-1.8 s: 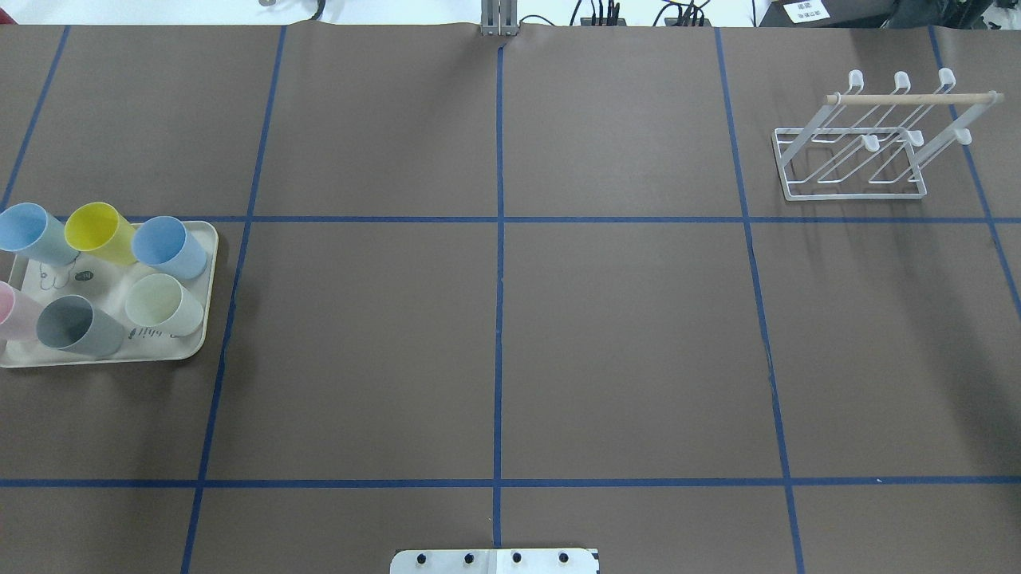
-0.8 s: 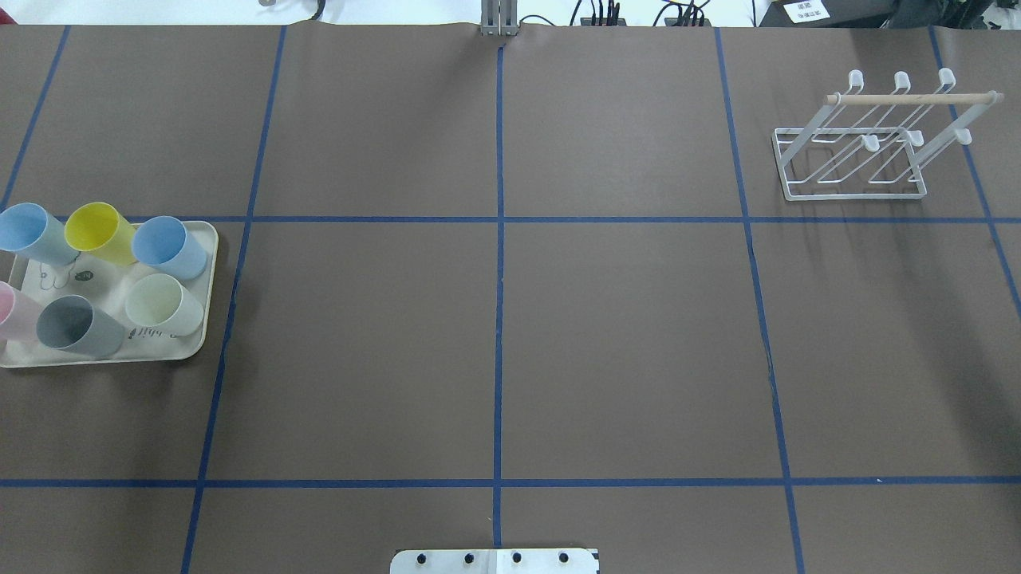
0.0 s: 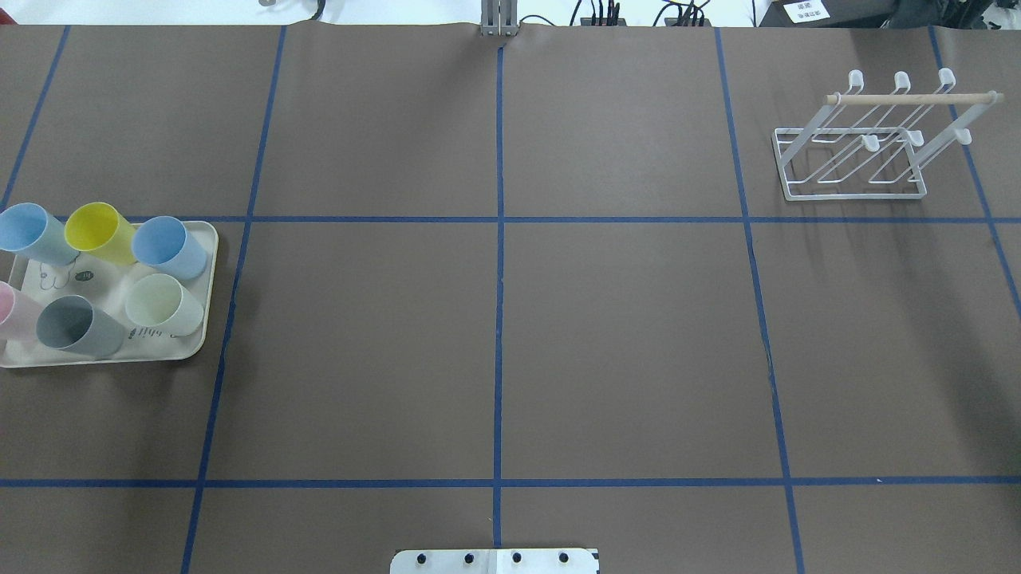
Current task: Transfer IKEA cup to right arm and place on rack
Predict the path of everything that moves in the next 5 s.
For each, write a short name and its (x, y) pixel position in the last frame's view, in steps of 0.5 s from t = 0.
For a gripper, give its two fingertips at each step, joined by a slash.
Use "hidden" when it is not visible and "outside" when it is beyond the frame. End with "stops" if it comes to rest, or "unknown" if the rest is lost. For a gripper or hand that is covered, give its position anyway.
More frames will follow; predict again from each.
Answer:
pink cup: (10, 312) (10, 312) (10, 312) (10, 312) (10, 312) (7, 303) (4, 292) (21, 237) (41, 174) (82, 114) (240, 132)
robot's left gripper: outside outside outside outside outside outside outside outside outside (102, 127)/(103, 126) (219, 155)/(221, 154)
robot's right gripper: outside outside outside outside outside outside outside (1009, 230)/outside (935, 195)/(983, 195) (860, 183)/(905, 192) (802, 170)/(845, 187)

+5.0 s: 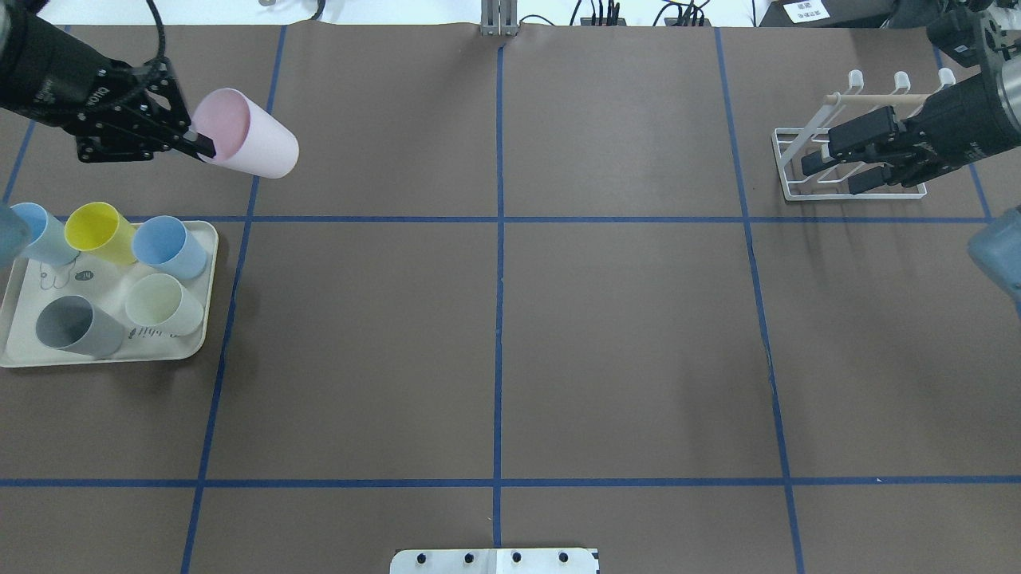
pink cup: (246, 134) (316, 147) (350, 138) (365, 134) (367, 133) (365, 131) (364, 136) (363, 135) (360, 129) (360, 123) (366, 122)
robot's left gripper: (226, 157)/(227, 156) (302, 170)/(303, 169) (325, 162)/(326, 161) (339, 161)/(340, 160) (344, 162)/(344, 160) (343, 167)/(343, 165) (332, 178)/(332, 176) (328, 198)/(328, 195) (331, 189)/(331, 186) (335, 180)/(335, 177) (340, 179)/(340, 176)
robot's right gripper: (800, 169)/(842, 186) (755, 145)/(795, 174) (722, 109)/(763, 150) (673, 91)/(707, 143) (619, 98)/(650, 160) (578, 96)/(605, 166) (527, 81)/(544, 159) (490, 76)/(504, 158) (478, 81)/(483, 165) (460, 72)/(459, 160) (447, 86)/(448, 173)

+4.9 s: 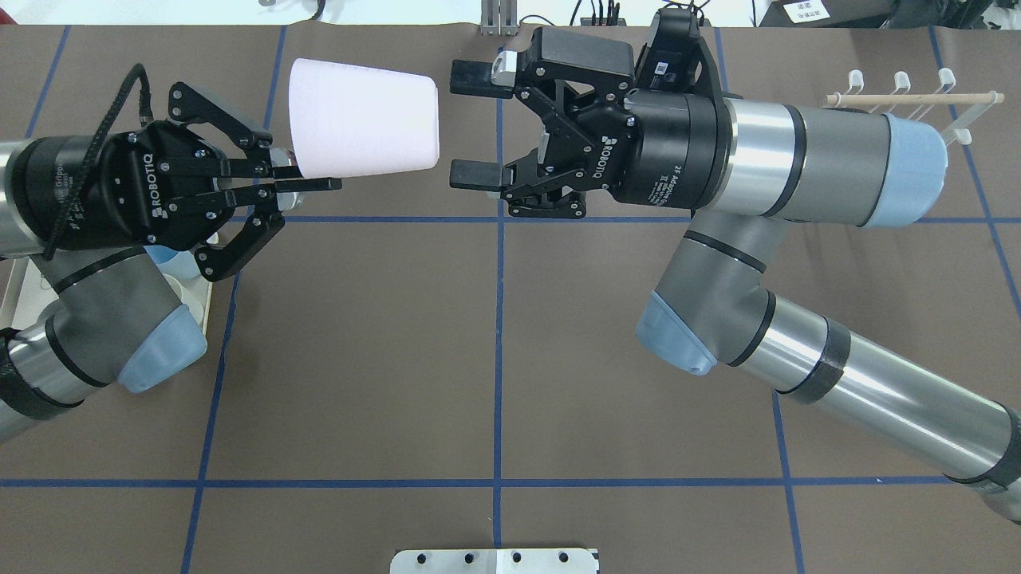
pink cup: (362, 120) (381, 129) (399, 139) (399, 138) (402, 137) (405, 139) (478, 133) (553, 127) (700, 116) (822, 102) (897, 101)
robot's left gripper: (338, 178)/(338, 175) (357, 194)/(357, 191) (372, 197)/(371, 194) (375, 196)/(375, 193) (377, 197)/(377, 194) (375, 218)/(369, 169) (336, 238)/(311, 115) (287, 241)/(261, 144) (251, 207)/(248, 134) (164, 144)/(179, 82) (136, 129)/(164, 80)
robot's right gripper: (449, 83)/(449, 171) (445, 88)/(446, 175) (441, 95)/(443, 182) (434, 102)/(436, 183) (426, 110)/(428, 174) (429, 109)/(431, 173) (455, 101)/(454, 165) (575, 99)/(571, 148) (710, 102)/(717, 130) (850, 78)/(867, 95) (910, 97)/(938, 102)

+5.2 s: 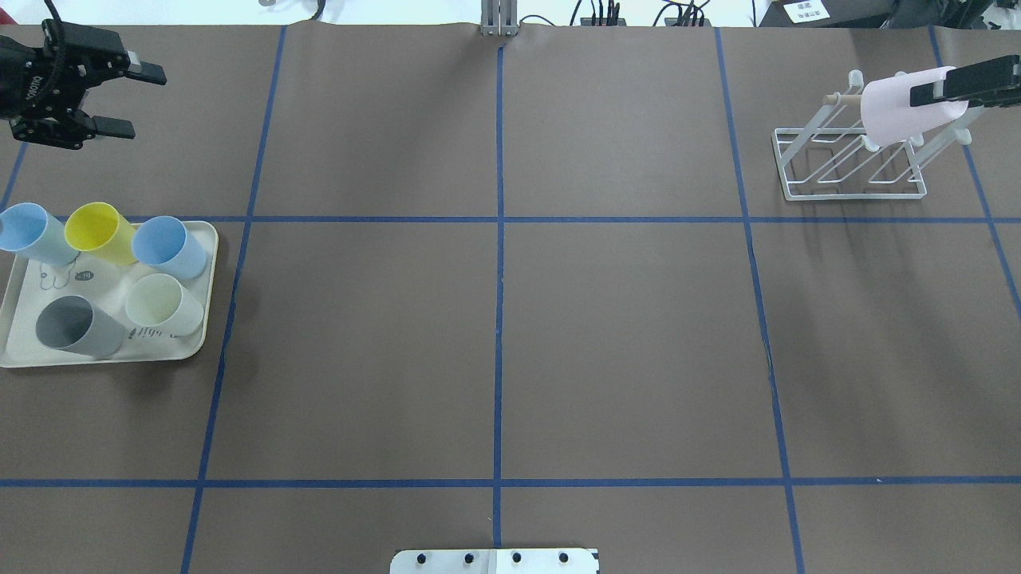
pink cup: (913, 105) (935, 125) (919, 139) (907, 137) (895, 135) (885, 141) (877, 145) (870, 149) (863, 154) (855, 158) (853, 159)
robot's left gripper: (133, 129)/(163, 82) (126, 135)/(157, 89) (121, 140)/(152, 95) (120, 141)/(151, 96) (119, 141)/(151, 96) (119, 141)/(151, 96) (119, 141)/(151, 96) (120, 141)/(151, 96) (119, 141)/(151, 96) (83, 166)/(120, 135) (2, 219)/(47, 207)
robot's right gripper: (920, 103)/(952, 103) (930, 125)/(965, 120) (911, 132)/(949, 125) (895, 130)/(932, 121) (883, 127)/(919, 118) (874, 138)/(909, 128) (868, 144)/(903, 134) (861, 140)/(896, 130) (856, 141)/(903, 128) (863, 135)/(913, 121) (884, 152)/(934, 136)

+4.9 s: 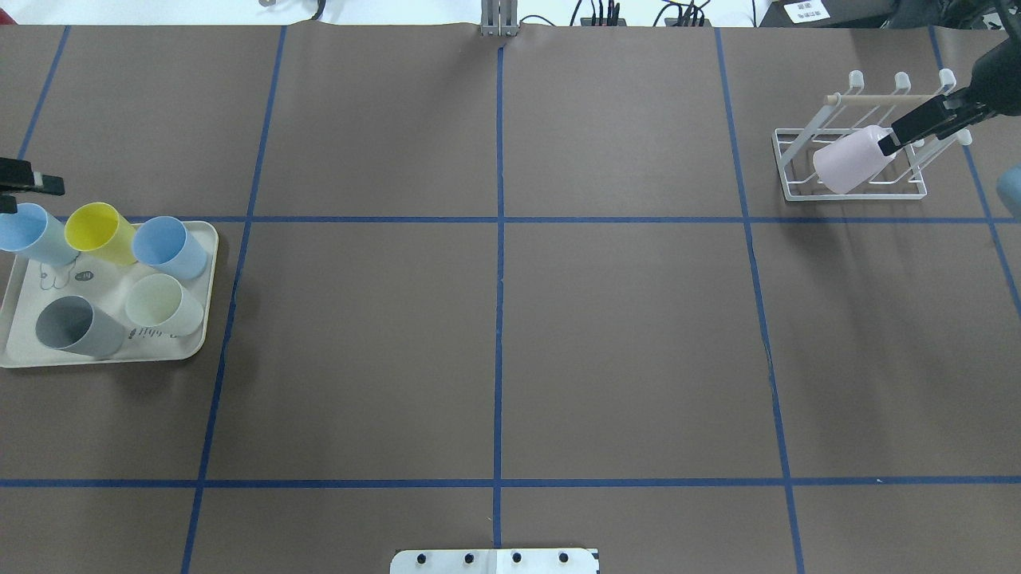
light blue cup: (37, 234) (37, 234) (37, 234) (37, 234) (37, 234) (37, 234) (33, 231) (20, 211) (9, 176) (53, 158) (190, 143)
robot's left gripper: (18, 207)/(61, 192) outside/(27, 240) outside outside/(9, 218) outside/(13, 222) outside/(22, 236) (18, 247)/(23, 247) outside outside (7, 168)/(8, 167) (159, 162)/(161, 160)
robot's right gripper: (881, 149)/(931, 133) (889, 157)/(939, 141) (890, 160)/(940, 144) (890, 161)/(940, 145) (888, 161)/(938, 145) (887, 160)/(937, 144) (888, 161)/(938, 144) (886, 159)/(937, 144) (877, 149)/(930, 141) (858, 142)/(913, 144) (829, 137)/(883, 150)

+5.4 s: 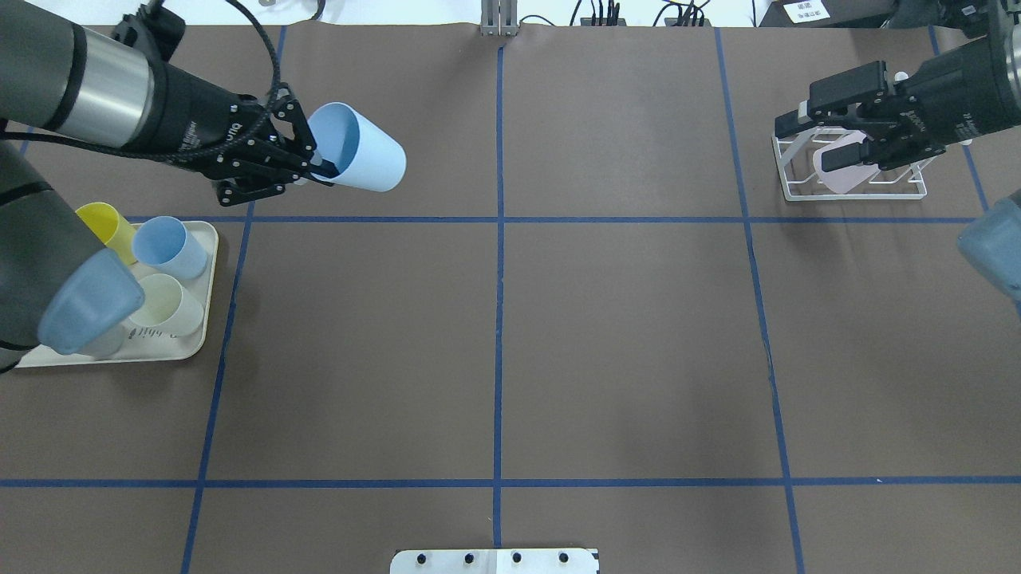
light blue cup: (356, 147) (417, 177) (479, 208) (513, 226) (519, 232) (546, 247) (563, 250) (566, 253) (567, 258) (568, 263) (568, 268)
robot's left gripper: (331, 175)/(333, 173) (444, 223)/(445, 220) (489, 259)/(489, 256) (498, 259)/(499, 256) (506, 273)/(506, 270) (535, 289)/(534, 286) (553, 294)/(552, 290) (555, 296)/(554, 292) (556, 300)/(556, 297) (559, 308)/(558, 304) (559, 317)/(556, 283)
robot's right gripper: (779, 131)/(823, 161) (739, 138)/(772, 171) (709, 138)/(728, 179) (653, 171)/(651, 228) (619, 185)/(605, 251) (605, 192)/(588, 259) (597, 205)/(580, 271) (600, 215)/(578, 279) (599, 215)/(576, 278) (586, 221)/(569, 273) (584, 223)/(568, 270)

